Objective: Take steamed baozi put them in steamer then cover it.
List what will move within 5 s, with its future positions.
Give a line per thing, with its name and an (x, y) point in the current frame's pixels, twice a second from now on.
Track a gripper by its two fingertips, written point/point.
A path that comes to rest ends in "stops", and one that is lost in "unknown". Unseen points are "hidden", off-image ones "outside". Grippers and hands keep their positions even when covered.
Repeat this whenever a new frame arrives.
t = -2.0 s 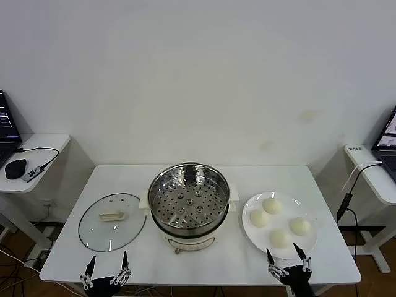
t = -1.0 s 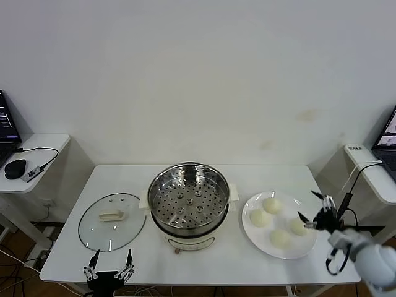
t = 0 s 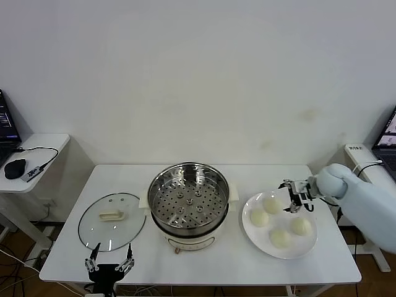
white baozi: (272, 206) (272, 206) (269, 196) (261, 171) (254, 147) (213, 157) (194, 170) (189, 179) stops
robot's left gripper: (100, 244)/(130, 244) (98, 243)/(128, 244) (97, 243)/(127, 243) (98, 242)/(128, 243) (93, 242)/(123, 239) (90, 239)/(119, 235) (88, 238)/(117, 233) (88, 238)/(117, 233) (88, 237)/(117, 232) (87, 235)/(117, 231) (93, 236)/(123, 233)
robot's right gripper: (278, 192)/(283, 213) (273, 196)/(278, 214) (275, 199)/(278, 212) (274, 172)/(277, 185) (242, 139)/(247, 154) (201, 154)/(211, 168) (187, 170)/(200, 179) (182, 180)/(197, 185) (180, 175)/(201, 183) (197, 158)/(216, 173) (257, 162)/(268, 184)

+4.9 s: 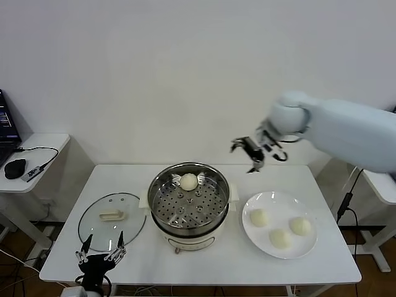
white baozi: (259, 218) (259, 218) (259, 218) (259, 218) (259, 218) (260, 216) (265, 198) (246, 170) (201, 169) (173, 186) (169, 197)
robot's left gripper: (92, 236)/(122, 233) (97, 235)/(126, 233) (95, 235)/(124, 233) (94, 235)/(123, 233) (95, 237)/(123, 234) (95, 236)/(124, 234) (96, 234)/(125, 232) (98, 229)/(127, 227) (91, 225)/(120, 224) (86, 225)/(116, 223) (86, 225)/(116, 222)
robot's right gripper: (246, 157)/(259, 178) (276, 189)/(284, 211) (270, 203)/(276, 224) (260, 210)/(266, 230) (260, 210)/(265, 228) (262, 211)/(266, 225) (267, 191)/(271, 206) (245, 159)/(249, 176) (196, 164)/(197, 181) (175, 182)/(175, 199) (173, 191)/(173, 207)

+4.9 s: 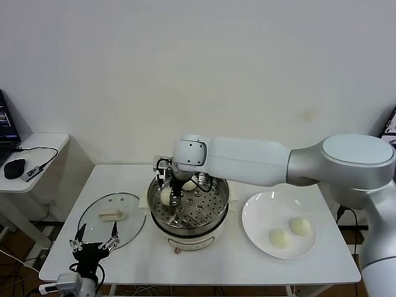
white baozi: (280, 238) (280, 238) (280, 238) (280, 238) (280, 238) (280, 238) (280, 238) (281, 236) (283, 215) (250, 211) (218, 207)
robot's right gripper: (173, 190)/(173, 206) (175, 183)/(174, 206) (207, 171)/(212, 195) (264, 188)/(273, 212) (288, 216)/(297, 240) (287, 227)/(294, 250) (278, 228)/(285, 250) (282, 231)/(286, 247) (282, 208)/(286, 224) (256, 162)/(260, 179) (204, 168)/(213, 185)

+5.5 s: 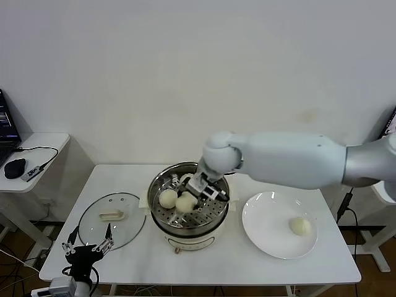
white baozi: (186, 203) (186, 215) stops
white baozi: (300, 226) (300, 226) (300, 226) (300, 226) (300, 226) (300, 226) (300, 226) (300, 226) (299, 225) (298, 214) (273, 187)
robot's left gripper: (79, 227)/(109, 224) (79, 228)/(109, 225) (79, 228)/(110, 225) (78, 225)/(109, 222) (79, 222)/(110, 221) (86, 224)/(116, 224) (85, 227)/(115, 226) (84, 228)/(114, 227) (83, 227)/(113, 227) stops
robot's right gripper: (180, 200)/(194, 212) (179, 214)/(196, 222) (175, 211)/(198, 220) (183, 190)/(206, 204) (235, 172)/(250, 193) (281, 188)/(290, 211) (301, 207)/(308, 230) (303, 214)/(308, 235) (299, 218)/(303, 235) (301, 213)/(305, 229) (280, 178)/(284, 195)

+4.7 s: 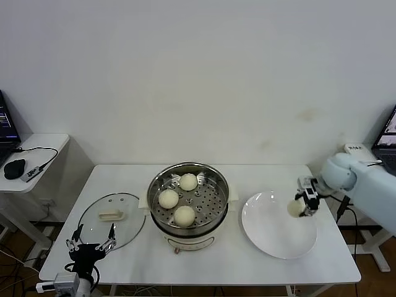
white baozi: (297, 208) (256, 173) (217, 182) (205, 192) (207, 196) stops
robot's left gripper: (83, 226)/(113, 225) (82, 224)/(112, 223) (78, 223)/(109, 221) (78, 222)/(109, 221) (80, 223)/(110, 221) (80, 222)/(110, 221) (79, 223)/(109, 221) (77, 225)/(107, 223) (78, 226)/(108, 226) (76, 217)/(97, 229) (93, 209)/(104, 224)
robot's right gripper: (298, 203)/(302, 218) (259, 166)/(263, 183) (214, 171)/(217, 188) (206, 188)/(207, 205) (211, 190)/(212, 206) (211, 183)/(213, 204) (210, 170)/(211, 193) (220, 159)/(211, 183) (256, 162)/(235, 177) (310, 203)/(284, 207) (332, 227)/(303, 227)

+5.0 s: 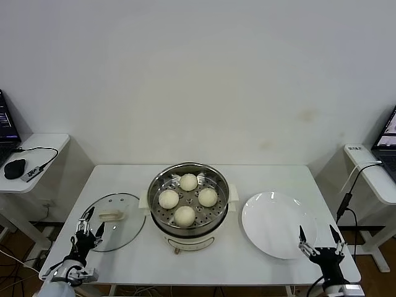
glass lid with cream handle: (112, 222) (112, 222) (112, 221) (113, 221) (113, 219) (108, 217) (100, 208) (117, 200) (133, 193) (154, 192) (176, 192)
robot's left gripper: (93, 209)/(104, 224) (101, 203)/(109, 218) (105, 197)/(111, 213) (106, 192)/(112, 207) (110, 196)/(112, 205) (110, 200)/(111, 201) (93, 189)/(93, 191) (81, 175)/(82, 177) (121, 168)/(122, 170) (158, 164)/(158, 166) (180, 164)/(181, 166)
robot's right gripper: (332, 227)/(303, 227) (339, 238)/(310, 237) (340, 241)/(310, 240) (338, 243)/(309, 241) (337, 244)/(308, 242) (334, 243)/(306, 242) (327, 240)/(299, 240) (321, 239)/(293, 240) (314, 240)/(287, 243) (313, 242)/(286, 245) (310, 244)/(284, 248)

